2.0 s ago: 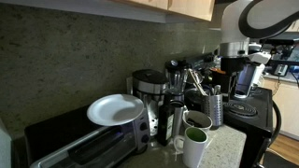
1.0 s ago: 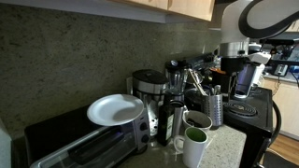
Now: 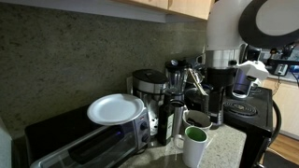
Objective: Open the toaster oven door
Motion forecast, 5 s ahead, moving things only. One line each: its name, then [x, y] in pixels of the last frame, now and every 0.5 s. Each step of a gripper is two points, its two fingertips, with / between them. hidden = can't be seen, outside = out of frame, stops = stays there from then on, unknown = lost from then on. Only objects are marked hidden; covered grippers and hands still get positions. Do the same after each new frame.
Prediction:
glass toaster oven door: [96, 155] [96, 155] [96, 155] [96, 155] [96, 155] [96, 155] [96, 155] [97, 157] [99, 161] [104, 165] [109, 166]
gripper: [217, 111]/[213, 122] [179, 128]/[174, 144] [144, 136]/[143, 157] [121, 135]/[122, 160] [106, 139]/[107, 166] [104, 146]/outside [106, 148]/outside [110, 151]/outside [119, 159]/outside [126, 165]/outside outside

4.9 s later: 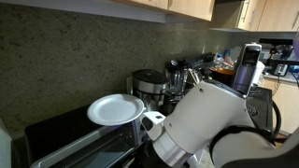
glass toaster oven door: [108, 166] [112, 166] [115, 166] [117, 166] [120, 166] [123, 166] stops

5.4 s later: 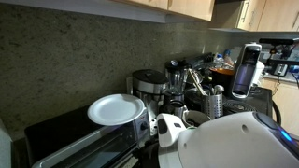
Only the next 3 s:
gripper: [135, 155]/outside [135, 141]/[116, 166] [136, 132]/[117, 153] [139, 132]/[121, 152] [148, 132]/[133, 150] [157, 135]/[146, 154] [165, 130]/[159, 151]

